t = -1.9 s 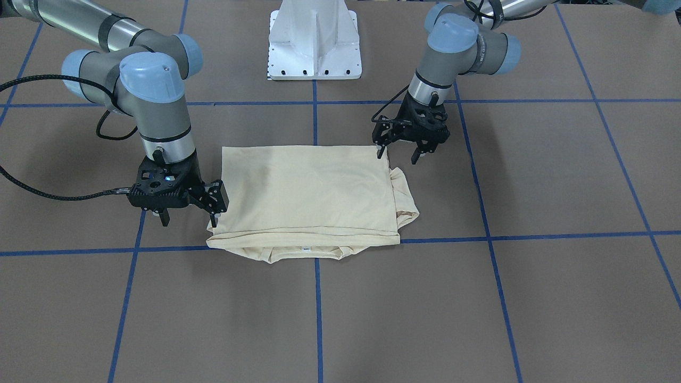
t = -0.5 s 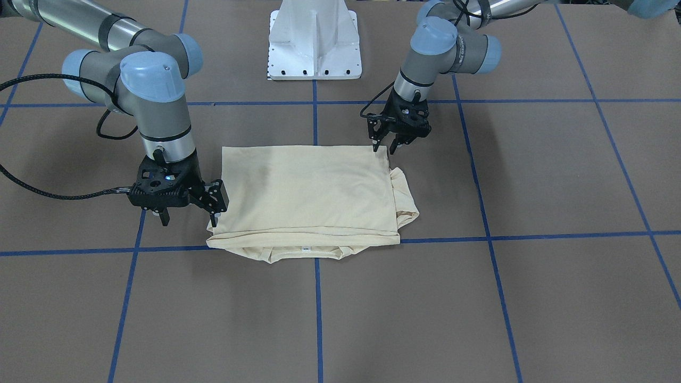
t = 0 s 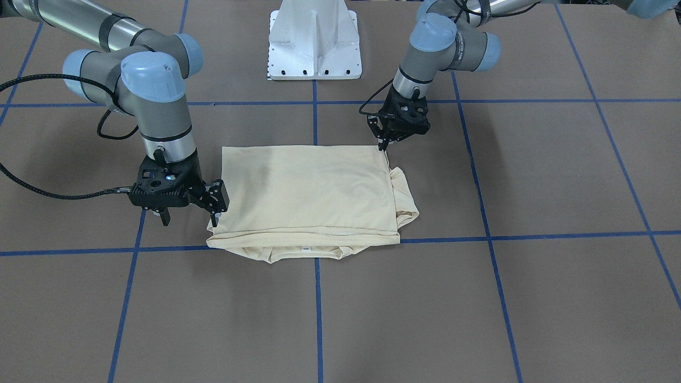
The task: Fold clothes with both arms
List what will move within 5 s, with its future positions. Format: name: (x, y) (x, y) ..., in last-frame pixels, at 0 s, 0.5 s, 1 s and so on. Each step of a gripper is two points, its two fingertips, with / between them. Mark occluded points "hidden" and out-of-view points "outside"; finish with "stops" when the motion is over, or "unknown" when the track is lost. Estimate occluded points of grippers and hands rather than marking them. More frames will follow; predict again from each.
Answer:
cream t-shirt: (312, 201) (329, 204) (346, 213) (363, 232) (380, 252) (386, 259) (386, 259) (386, 259) (386, 259) (386, 259) (380, 254)
robot's left gripper: (381, 150)/(381, 150) (409, 165)/(408, 165) (459, 233)/(458, 233) (459, 315)/(458, 315) (483, 322)/(457, 317) (501, 304)/(455, 294) stops
robot's right gripper: (214, 226)/(170, 225) (214, 226)/(170, 225) (215, 225)/(171, 224) (216, 224)/(173, 223) (230, 221)/(188, 219) (298, 221)/(260, 214) (327, 215)/(303, 209) (324, 210)/(307, 207) (321, 211)/(309, 208) (320, 211)/(312, 209) (316, 209)/(316, 209)

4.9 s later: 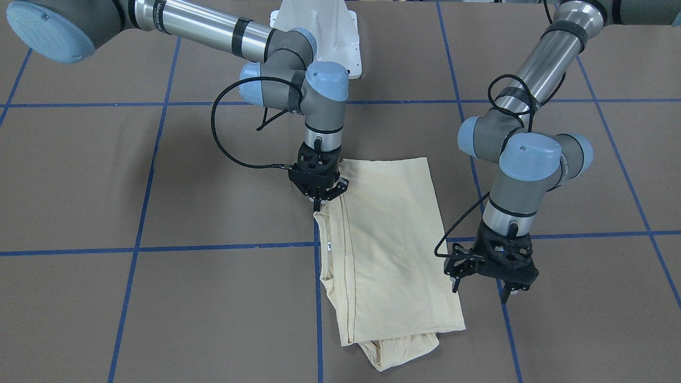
cream t-shirt: (386, 259) (356, 240) (329, 222) (326, 219) (326, 219) (326, 219) (326, 219) (325, 219) (323, 218) stops
robot's right gripper: (316, 210)/(316, 210) (288, 196)/(288, 196) (263, 165)/(263, 165) (267, 165)/(254, 164) (297, 178)/(260, 173) (295, 182)/(259, 176) (293, 181)/(257, 174) (298, 182)/(263, 175) (293, 183)/(258, 177) (286, 183)/(250, 178) (284, 184)/(248, 179)

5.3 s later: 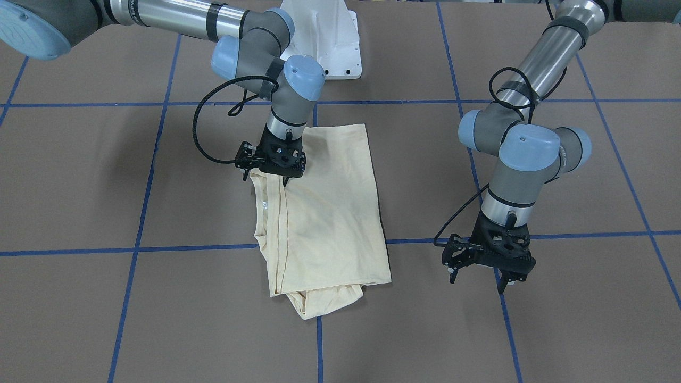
robot's left gripper: (497, 291)/(453, 281) (496, 291)/(452, 280) (494, 290)/(451, 279) (494, 290)/(451, 279) (494, 290)/(450, 279) (493, 290)/(450, 279) (493, 290)/(450, 279) (493, 289)/(449, 279) (489, 287)/(446, 276) (447, 237)/(408, 225) (383, 149)/(348, 139)
robot's right gripper: (280, 185)/(245, 179) (258, 185)/(222, 181) (227, 187)/(189, 183) (244, 191)/(203, 188) (287, 211)/(247, 208) (285, 225)/(247, 221) (275, 231)/(237, 227) (247, 238)/(209, 234) (222, 241)/(179, 239) (228, 192)/(181, 192) (237, 166)/(193, 167)

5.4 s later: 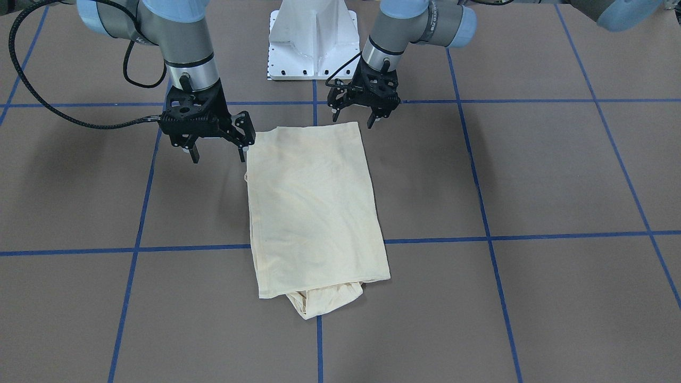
robot's left gripper: (367, 125)/(335, 119) (358, 125)/(342, 123) (360, 128)/(345, 126) (361, 130)/(346, 129) (360, 130)/(345, 129) (360, 129)/(345, 128) (357, 127)/(344, 127) (354, 127)/(346, 127) (351, 125)/(351, 125) (355, 121)/(354, 121) (353, 119)/(352, 119)
robot's right gripper: (241, 161)/(199, 163) (243, 161)/(200, 162) (243, 161)/(201, 162) (244, 160)/(202, 162) (244, 160)/(202, 162) (244, 160)/(202, 162) (244, 160)/(202, 162) (245, 160)/(203, 161) (252, 157)/(211, 157) (274, 143)/(238, 139) (287, 141)/(257, 137)

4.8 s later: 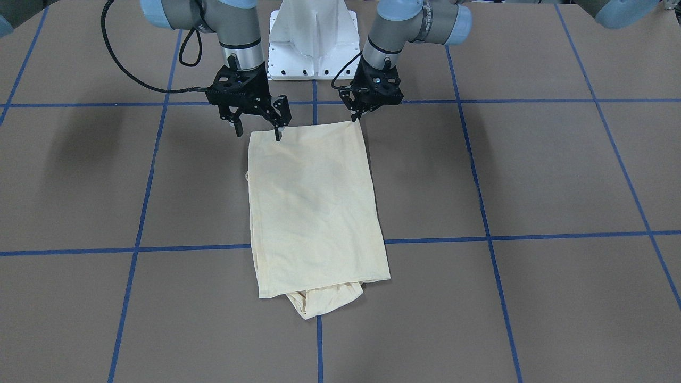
cream t-shirt: (314, 216) (314, 216) (314, 216) (315, 216) (314, 212) (311, 194) (308, 176) (303, 160) (300, 156) (300, 171) (301, 180)
robot's left gripper: (354, 120)/(354, 120) (353, 119)/(352, 119) (352, 118)/(351, 118) (351, 118)/(351, 118) (351, 118)/(351, 118) (350, 117)/(349, 117) (344, 96)/(344, 96) (348, 60)/(347, 60) (344, 86)/(343, 86) (351, 124)/(350, 124) (354, 157)/(353, 157)
robot's right gripper: (283, 138)/(250, 135) (286, 143)/(264, 138) (284, 147)/(262, 141) (281, 151)/(261, 146) (277, 150)/(274, 149) (278, 149)/(276, 149) (277, 116)/(275, 115) (267, 70)/(264, 70) (270, 105)/(268, 105) (273, 139)/(271, 139) (274, 160)/(272, 160)

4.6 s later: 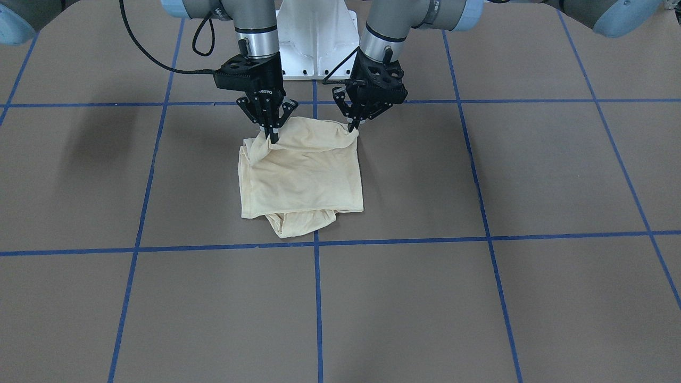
robot's left gripper: (352, 132)/(351, 132) (356, 165)/(355, 165) (364, 185)/(363, 185) (377, 191)/(353, 187) (416, 201)/(377, 188) (425, 203)/(385, 190) (425, 203)/(386, 190) (425, 202)/(385, 190) (424, 202)/(384, 189) (423, 201)/(384, 188) (436, 191)/(396, 178)
robot's right gripper: (273, 144)/(271, 144) (274, 166)/(271, 165) (270, 185)/(268, 185) (288, 206)/(272, 202) (306, 193)/(267, 186) (317, 171)/(280, 165) (311, 179)/(280, 175) (299, 211)/(271, 209) (270, 252)/(237, 251) (270, 253)/(227, 253) (218, 237)/(172, 239)

